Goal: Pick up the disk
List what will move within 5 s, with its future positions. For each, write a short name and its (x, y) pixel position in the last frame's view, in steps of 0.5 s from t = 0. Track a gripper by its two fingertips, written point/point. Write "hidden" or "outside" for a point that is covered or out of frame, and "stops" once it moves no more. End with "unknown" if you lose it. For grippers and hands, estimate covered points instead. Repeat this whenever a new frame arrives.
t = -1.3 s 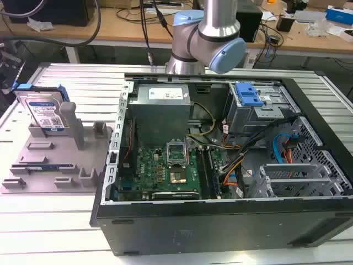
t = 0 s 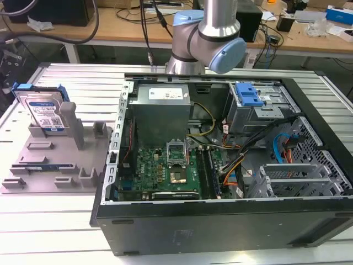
robot gripper: (10, 103)/(15, 88) (12, 103)/(16, 88) (13, 103)/(16, 88) (15, 103)/(17, 88) (16, 103)/(18, 88) (18, 102)/(18, 88) (19, 101)/(17, 89) (20, 100)/(16, 90) (21, 99)/(16, 91) (21, 98)/(17, 90) (22, 96)/(19, 88)

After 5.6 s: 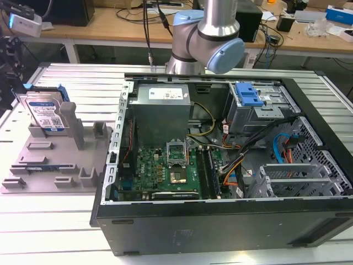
robot gripper: (23, 94)/(23, 85) (21, 97)/(29, 84) (20, 96)/(31, 82) (18, 92)/(30, 78) (19, 93)/(30, 79) (19, 93)/(30, 80) (19, 94)/(30, 81) (20, 95)/(30, 82) (21, 96)/(30, 83) (21, 97)/(31, 84) (22, 99)/(32, 86)

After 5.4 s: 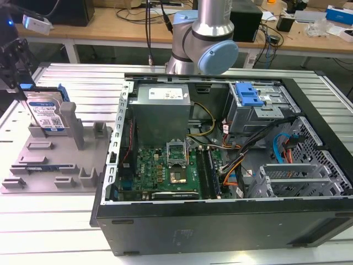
hard disk in blue caddy: (46, 110) (46, 110) (46, 110) (46, 110) (46, 109) (45, 108) (45, 107) (44, 106) (42, 100) (37, 88) (34, 81)
robot gripper: (23, 100)/(33, 87) (23, 101)/(32, 89) (24, 101)/(30, 90) (24, 102)/(29, 92) (24, 101)/(29, 92) (23, 99)/(28, 90) (23, 98)/(27, 89) (22, 96)/(27, 87) (19, 90)/(24, 80) (11, 76)/(16, 66) (6, 66)/(11, 57)

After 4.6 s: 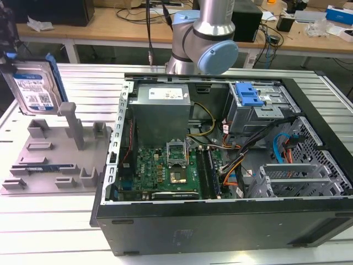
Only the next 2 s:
hard disk in blue caddy: (36, 86) (33, 79) (27, 66) (23, 58) (20, 54)
robot gripper: (10, 73)/(15, 63) (6, 65)/(10, 55) outside outside outside

